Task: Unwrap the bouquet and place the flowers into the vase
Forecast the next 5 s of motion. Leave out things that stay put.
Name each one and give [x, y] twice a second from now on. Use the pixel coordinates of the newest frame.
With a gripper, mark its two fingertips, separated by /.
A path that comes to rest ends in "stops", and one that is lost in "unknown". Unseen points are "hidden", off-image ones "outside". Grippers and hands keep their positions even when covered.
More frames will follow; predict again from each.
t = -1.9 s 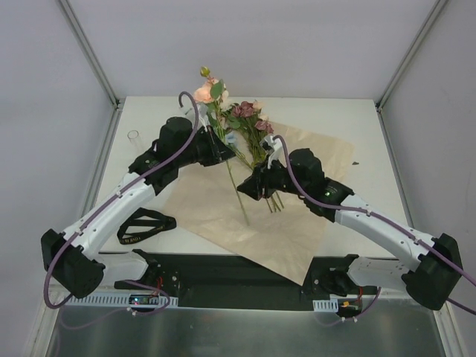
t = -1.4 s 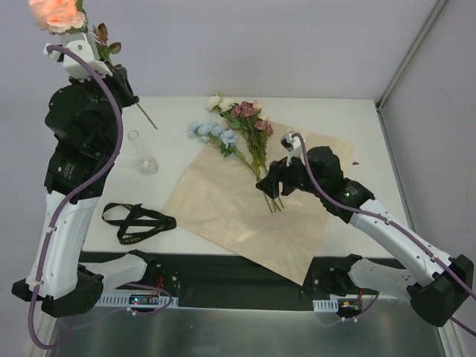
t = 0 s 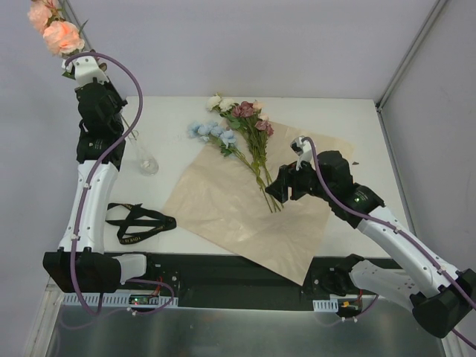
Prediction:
peach rose stem: [78, 57] [88, 72] [99, 89] [105, 94] stops
blue flower stem: [226, 146] [226, 146] [226, 146] [226, 146] [226, 146] [226, 146] [226, 146] [235, 130] [246, 136] [247, 133] [247, 132]
robot's left gripper: [105, 85]/[106, 85] [114, 101]/[115, 100] [116, 115]/[122, 112] [104, 126]/[131, 112] [120, 146]/[145, 134] [178, 187]/[193, 184] [181, 187]/[195, 184] [190, 185]/[203, 179] [225, 177]/[233, 173] [251, 160]/[258, 158] [254, 158]/[260, 157]
robot's right gripper: [266, 189]/[279, 181] [265, 191]/[278, 183] [264, 192]/[277, 186] [260, 196]/[273, 190] [248, 169]/[257, 166] [245, 165]/[252, 162] [250, 170]/[251, 169] [255, 163]/[255, 163] [257, 180]/[257, 180] [260, 178]/[261, 178] [261, 178]/[261, 178]

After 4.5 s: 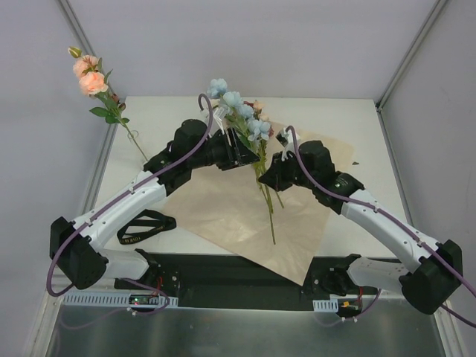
blue flower stem: [247, 132] [247, 132] [241, 130] [203, 105] [119, 66] [72, 44] [74, 48] [90, 73] [102, 108] [97, 117] [91, 118]
robot's left gripper: [252, 159]/[259, 157] [255, 158]/[261, 157] [258, 157]/[258, 157] [224, 138]/[224, 138] [123, 86]/[124, 86] [95, 65]/[96, 65] [96, 69]/[97, 69] [106, 91]/[108, 90] [93, 113]/[124, 97] [104, 139]/[134, 126] [98, 137]/[131, 126]
robot's right gripper: [260, 178]/[260, 178] [260, 178]/[261, 178] [258, 180]/[259, 180] [256, 183]/[269, 175] [257, 184]/[270, 176] [258, 185]/[272, 177] [258, 185]/[273, 177] [258, 184]/[272, 177] [256, 186]/[270, 179] [253, 180]/[267, 177] [263, 185]/[268, 184]

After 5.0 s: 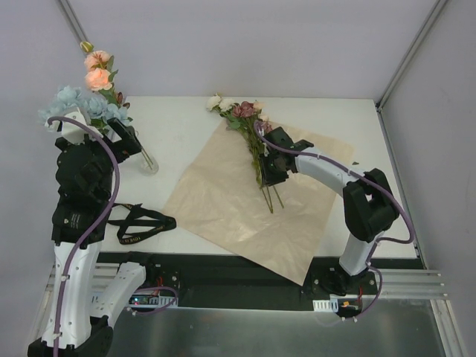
cream rose stem: [260, 145] [260, 145] [260, 145] [259, 144] [260, 134] [253, 123] [238, 126] [229, 133] [211, 115] [145, 54] [125, 47]
mauve rose stem: [256, 137] [256, 137] [256, 137] [253, 137] [292, 149] [304, 152] stops
robot's left gripper: [98, 137]/[131, 126] [127, 132]/[157, 130] [167, 149]/[188, 147] [178, 158]/[195, 153] [188, 161]/[202, 154] [218, 166]/[230, 161] [228, 160]/[237, 156] [233, 159]/[237, 157] [224, 150]/[224, 150] [156, 81]/[157, 81] [134, 64]/[135, 64]
robot's right gripper: [264, 185]/[268, 184] [255, 176]/[265, 174] [255, 173]/[259, 172] [258, 171]/[258, 171] [260, 157]/[260, 157] [254, 163]/[254, 163] [242, 174]/[242, 174] [237, 179]/[237, 179] [235, 181]/[247, 175] [264, 167]/[281, 162] [267, 167]/[286, 165]

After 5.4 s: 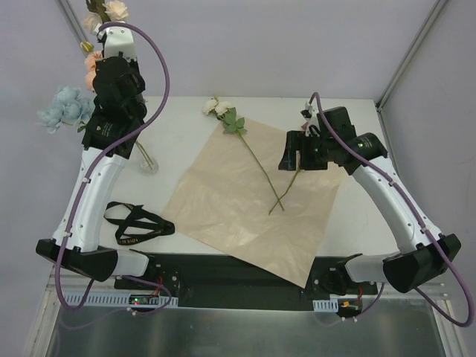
cream rose stem: [116, 48] [111, 54] [113, 62] [112, 73] [138, 85] [145, 88] stops
mauve rose stem: [304, 152] [304, 152] [304, 152] [304, 152] [304, 152] [304, 152] [304, 152] [304, 152] [303, 152] [298, 127] [270, 106]
robot's left gripper: [118, 65]/[119, 65] [115, 75]/[116, 75] [121, 85]/[122, 85] [121, 101]/[128, 99] [109, 110]/[140, 97] [129, 110]/[158, 99] [155, 112]/[182, 106] [158, 116]/[186, 112] [168, 115]/[192, 111] [194, 113]/[211, 108] [244, 125]/[255, 120]
robot's right gripper: [280, 167]/[300, 167] [287, 163]/[306, 163] [287, 162]/[307, 163] [286, 162]/[305, 163] [283, 167]/[301, 169] [286, 171]/[299, 174] [291, 174]/[299, 177] [294, 174]/[299, 176] [296, 177]/[296, 177] [295, 151]/[295, 151] [265, 145]/[265, 145]

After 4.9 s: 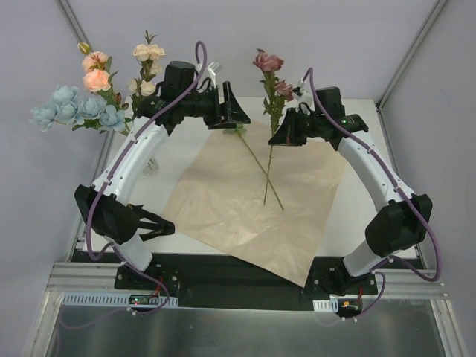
mauve rose stem: [273, 106] [253, 108] [244, 107] [211, 95] [141, 64] [103, 43] [100, 48] [101, 60] [104, 76] [116, 86] [139, 107]
robot's left gripper: [237, 124]/[250, 119] [249, 125]/[260, 120] [253, 124]/[258, 121] [239, 114]/[240, 114] [173, 83]/[174, 83] [113, 57]/[114, 56] [96, 49]/[97, 48] [103, 71]/[104, 71] [91, 94]/[121, 78] [109, 89]/[139, 76] [122, 86]/[152, 75]
robot's right gripper: [270, 142]/[270, 142] [255, 148]/[255, 148] [248, 148]/[248, 148] [241, 150]/[250, 149] [248, 151]/[258, 150] [252, 152]/[263, 151] [254, 158]/[265, 157] [252, 164]/[263, 163] [255, 167]/[263, 164] [260, 168]/[263, 167] [258, 162]/[258, 162]

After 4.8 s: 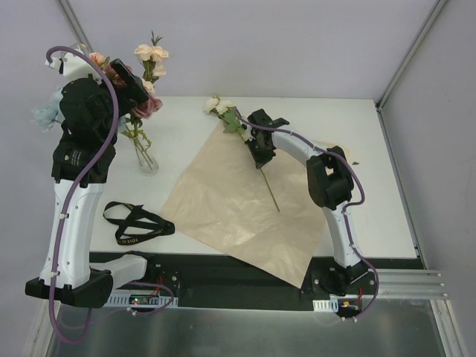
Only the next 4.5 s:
mauve rose stem: [134, 106] [148, 110] [148, 109] [147, 104] [152, 101] stops
white flower stem: [239, 134] [232, 108] [234, 78] [233, 61] [226, 47] [158, 40] [87, 33] [82, 33] [87, 36] [87, 46]
robot's left gripper: [109, 93]/[139, 78] [165, 64]/[191, 61] [227, 92]/[242, 86] [240, 93]/[253, 81] [246, 75]/[246, 75] [140, 26]/[141, 25] [96, 32]/[98, 32] [99, 34]/[100, 34] [97, 40]/[98, 40] [104, 68]/[105, 68]
robot's right gripper: [259, 167]/[259, 167] [254, 137]/[254, 137] [259, 122]/[259, 122] [261, 113]/[261, 113] [247, 119]/[259, 116] [260, 121]/[276, 120] [260, 131]/[276, 132] [263, 133]/[279, 134] [266, 134]/[281, 135] [267, 135]/[281, 137]

